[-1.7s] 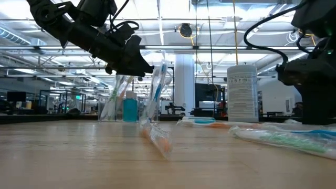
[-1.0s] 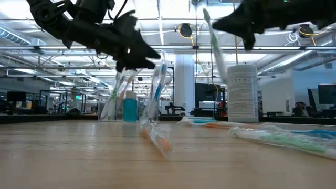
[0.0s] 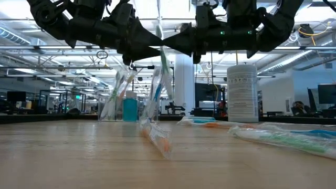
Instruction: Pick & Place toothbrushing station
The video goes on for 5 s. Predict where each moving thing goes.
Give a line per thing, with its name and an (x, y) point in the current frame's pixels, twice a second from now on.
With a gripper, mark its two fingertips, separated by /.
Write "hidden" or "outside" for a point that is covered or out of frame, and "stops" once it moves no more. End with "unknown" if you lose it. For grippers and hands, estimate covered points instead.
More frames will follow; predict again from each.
wrapped green toothbrush: (165, 63) (163, 66) (162, 69) (159, 71) (144, 71) (116, 70) (111, 85) (112, 93) stops
robot's left gripper: (161, 53)/(163, 43) (160, 52)/(163, 47) (161, 50)/(161, 50) (157, 60)/(157, 60) (146, 48)/(146, 48) (116, 50)/(116, 50) (112, 69)/(112, 69) (110, 89)/(111, 89) (108, 90)/(112, 90) (111, 79)/(118, 78) (117, 68)/(122, 65)
robot's right gripper: (163, 42)/(163, 42) (163, 43)/(163, 43) (164, 44)/(164, 44) (164, 48)/(166, 52) (173, 54)/(175, 58) (189, 51)/(190, 55) (190, 49)/(191, 53) (190, 49)/(191, 53) (190, 49)/(191, 53) (196, 62)/(197, 65) (198, 83)/(199, 86)

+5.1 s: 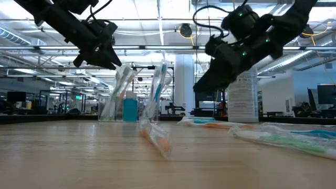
wrapped orange and white toothbrush: (216, 124) (216, 124) (213, 124) (185, 104) (159, 45) (149, 66) (147, 80) (151, 89) (155, 92) stops
robot's left gripper: (116, 68)/(121, 65) (95, 80)/(101, 80) (94, 81)/(100, 81) (94, 81)/(100, 81) (95, 81)/(101, 80) (103, 78)/(108, 77) (106, 75)/(111, 74) (106, 76)/(111, 74) (106, 76)/(111, 74) (107, 75)/(112, 74) (114, 71)/(117, 64)
robot's right gripper: (195, 88)/(195, 91) (197, 118)/(199, 118) (198, 130)/(199, 129) (164, 94)/(164, 94) (152, 26)/(153, 26) (142, 47)/(142, 47) (137, 62)/(137, 62) (149, 74)/(149, 74) (158, 79)/(158, 79) (155, 79)/(159, 78) (173, 78)/(177, 75)

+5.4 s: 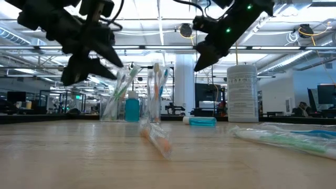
wrapped orange and white toothbrush: (156, 138) (156, 138) (145, 138) (126, 109) (107, 80) (112, 55) (119, 74) (110, 92) (111, 94) stops
robot's left gripper: (118, 76)/(124, 65) (140, 116)/(152, 105) (133, 137)/(145, 131) (127, 136)/(128, 136) (128, 76)/(128, 76) (118, 45)/(118, 45) (123, 60)/(123, 60) (110, 81)/(110, 81) (114, 89)/(114, 89) (113, 89)/(118, 89) (115, 64)/(122, 61)
robot's right gripper: (196, 70)/(199, 67) (200, 70)/(202, 68) (202, 71)/(203, 69) (203, 74)/(205, 71) (206, 79)/(208, 76) (206, 79)/(207, 76) (205, 77)/(206, 74) (204, 77)/(205, 74) (198, 77)/(200, 73) (191, 77)/(193, 75) (203, 106)/(207, 103)

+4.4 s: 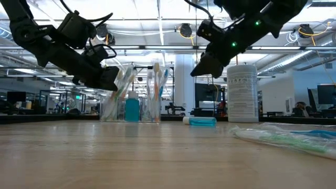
small blue mouthwash bottle: (200, 121) (200, 121) (200, 121) (198, 121) (190, 113) (176, 96) (163, 79) (160, 73) stops
robot's left gripper: (114, 89)/(117, 89) (115, 68)/(122, 66) (117, 57)/(123, 53) (120, 55)/(125, 49) (128, 44)/(128, 35) (143, 67)/(145, 53) (146, 76)/(151, 63) (148, 73)/(151, 64) (148, 75)/(153, 63) (150, 70)/(153, 63) (150, 71)/(153, 62)
robot's right gripper: (192, 73)/(194, 71) (199, 100)/(203, 97) (203, 119)/(207, 117) (204, 133)/(208, 130) (183, 100)/(183, 100) (165, 89)/(166, 82) (164, 85)/(165, 78) (162, 80)/(164, 74) stops

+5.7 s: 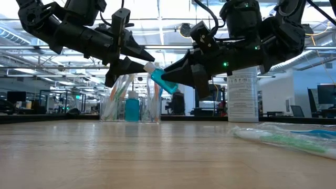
small blue mouthwash bottle: (162, 79) (155, 100) (150, 124) (148, 115) (143, 93) (138, 71) (133, 68) (124, 80) (122, 92) (125, 98) (128, 105)
robot's left gripper: (151, 69)/(154, 60) (143, 84)/(146, 77) (132, 86)/(132, 80) (141, 113)/(136, 112) (140, 125)/(138, 126) (126, 71)/(123, 73) (128, 58)/(124, 61) (119, 72)/(114, 75) (116, 77)/(110, 80) (118, 76)/(111, 80) (110, 63)/(107, 65)
robot's right gripper: (162, 77)/(164, 73) (162, 84)/(162, 82) (168, 102)/(168, 100) (168, 102)/(167, 99) (168, 103)/(168, 100) (171, 108)/(171, 106) (172, 111)/(172, 108) (174, 113)/(174, 110) (174, 113)/(174, 110) (174, 113)/(174, 110) (186, 75)/(184, 76)

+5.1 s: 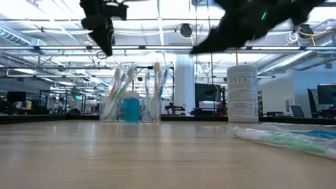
wrapped blue toothbrush: (304, 132) (304, 132) (302, 132) (290, 127) (269, 109) (248, 94) (239, 92) (226, 81) (210, 62) (191, 30) (187, 30)
robot's left gripper: (110, 58)/(108, 59) (113, 57)/(113, 56) (113, 75)/(115, 75) (114, 75)/(116, 74) (115, 75)/(116, 74) (115, 74)/(116, 73) (115, 74)/(117, 73) (122, 66)/(124, 62) (127, 56)/(129, 49) (136, 23)/(134, 10) (136, 20)/(132, 9)
robot's right gripper: (192, 55)/(189, 57) (277, 82)/(272, 87) (300, 124)/(301, 133) (277, 135)/(278, 138) (241, 108)/(242, 108) (220, 84)/(220, 85) (218, 84)/(218, 84) (202, 63)/(202, 64) (195, 51)/(195, 52) (182, 14)/(182, 15) (180, 18)/(180, 19)

